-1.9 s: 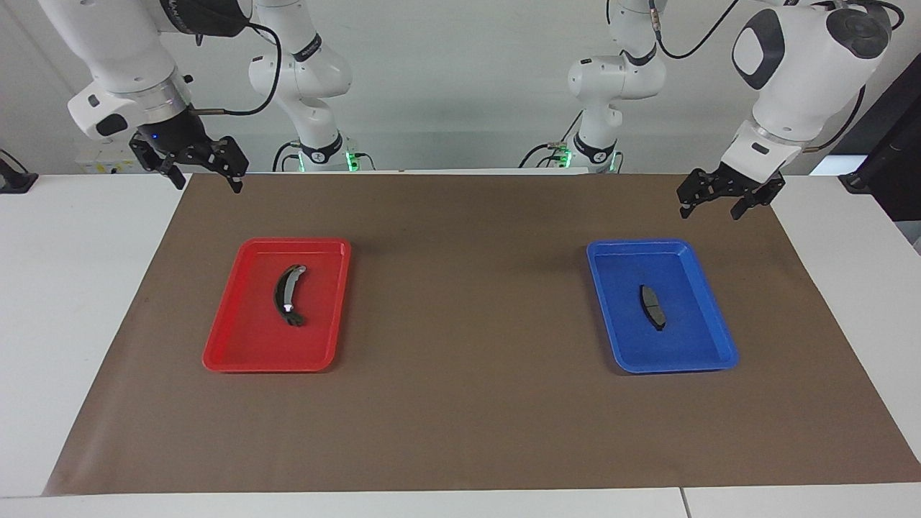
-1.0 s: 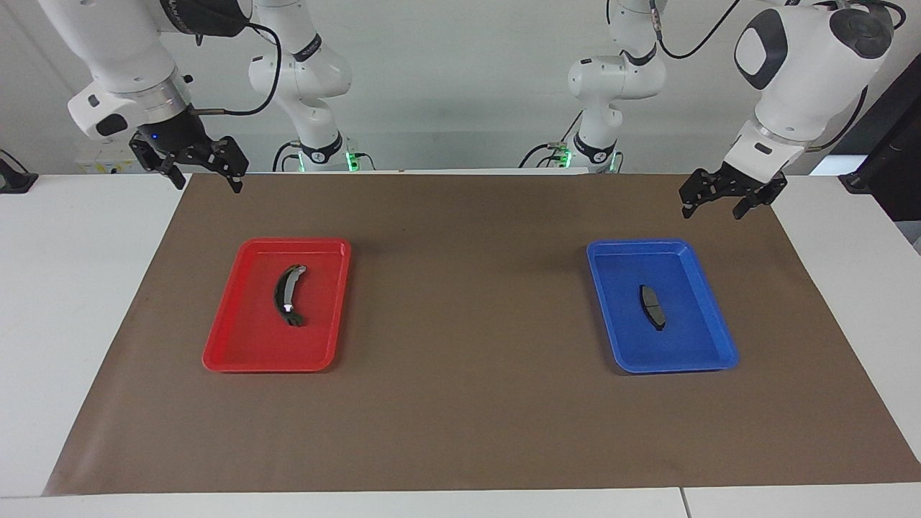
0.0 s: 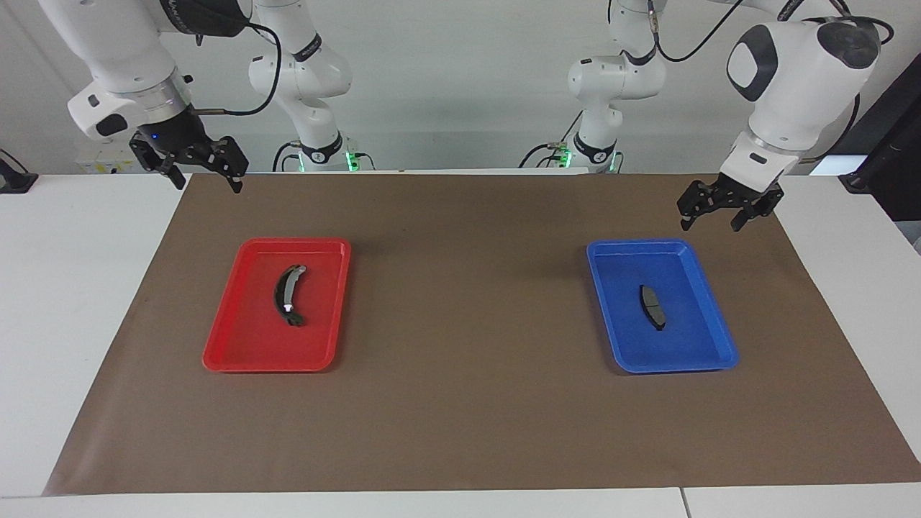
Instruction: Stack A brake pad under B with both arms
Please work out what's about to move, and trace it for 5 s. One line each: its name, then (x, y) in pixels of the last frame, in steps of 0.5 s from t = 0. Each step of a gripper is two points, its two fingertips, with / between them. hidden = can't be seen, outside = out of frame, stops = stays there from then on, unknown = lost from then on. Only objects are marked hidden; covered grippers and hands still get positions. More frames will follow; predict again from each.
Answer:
small dark brake pad: (652, 307) (652, 307) (652, 307) (652, 307) (652, 307) (652, 307) (652, 308) (596, 304) (510, 293) (491, 295) (483, 291)
robot's left gripper: (690, 224)/(737, 224) (674, 268)/(716, 268) (652, 308)/(689, 308) (640, 303)/(674, 303) (637, 300)/(671, 299) (635, 298)/(667, 297) (643, 296)/(658, 296) (596, 294)/(613, 297) (502, 279)/(519, 282) (484, 285)/(499, 289) (469, 276)/(484, 280)
robot's right gripper: (183, 184)/(236, 188) (183, 184)/(235, 188) (183, 184)/(235, 188) (182, 184)/(235, 188) (182, 184)/(235, 188) (182, 184)/(235, 188) (182, 184)/(235, 188) (183, 184)/(235, 188) (188, 206)/(240, 209) (230, 268)/(274, 270) (262, 292)/(302, 292)

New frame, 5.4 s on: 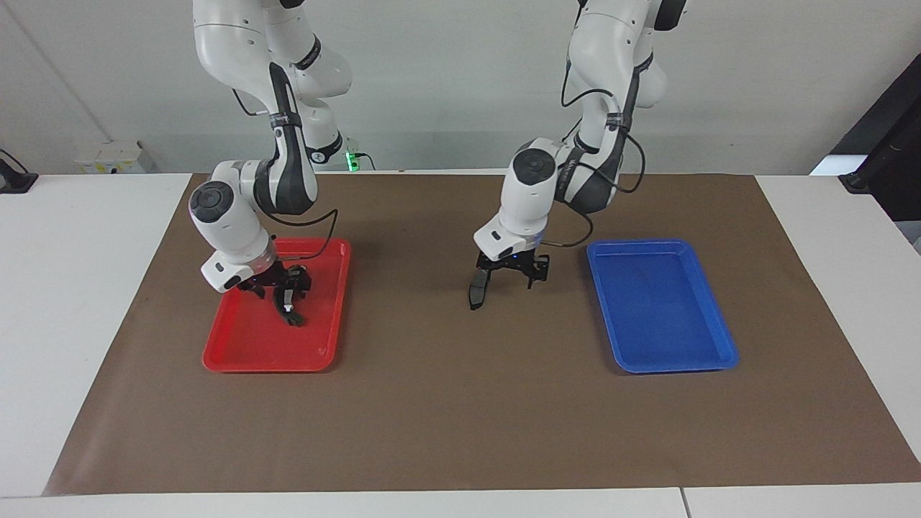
long curved brake pad: (289, 295) (289, 295) (292, 293) (331, 289) (390, 292) (450, 296) (473, 291) stops
robot's left gripper: (493, 278)/(529, 285) (614, 272)/(658, 279) (682, 242)/(729, 249) (696, 205)/(743, 211) (696, 203)/(743, 209) (699, 210)/(746, 212) stops
robot's right gripper: (263, 296)/(301, 295) (272, 296)/(298, 295) (278, 295)/(295, 294) (292, 288)/(311, 287) (385, 284)/(404, 287) (446, 291)/(463, 295) (461, 287)/(478, 289) (458, 285)/(475, 288) (458, 287)/(475, 290) (457, 286)/(482, 290) (435, 278)/(474, 285)

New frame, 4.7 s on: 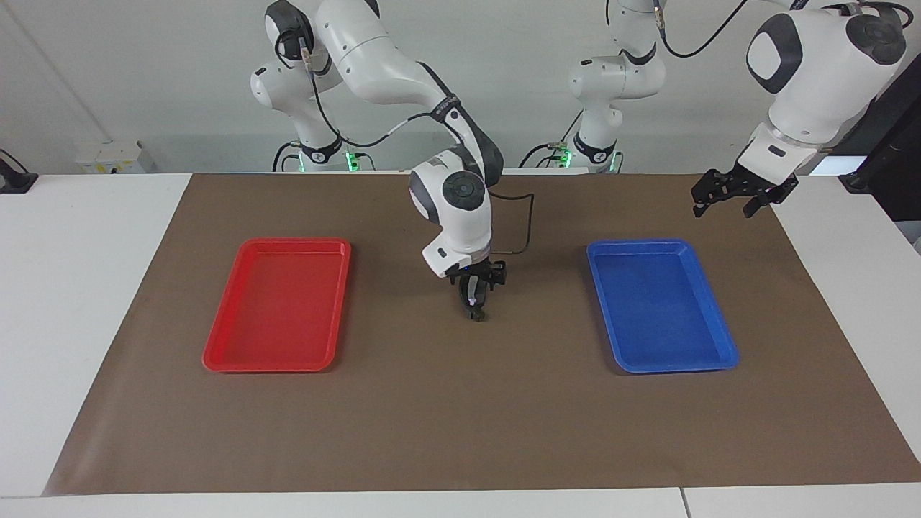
robot's right gripper: (455, 282)/(490, 288) (382, 277)/(424, 284) (260, 262)/(309, 268) (207, 214)/(257, 221) (199, 199)/(248, 207) (197, 187)/(247, 196) (205, 188)/(255, 195) (201, 187)/(251, 195) (197, 184)/(249, 190) (191, 180)/(243, 186) (191, 181)/(243, 186)

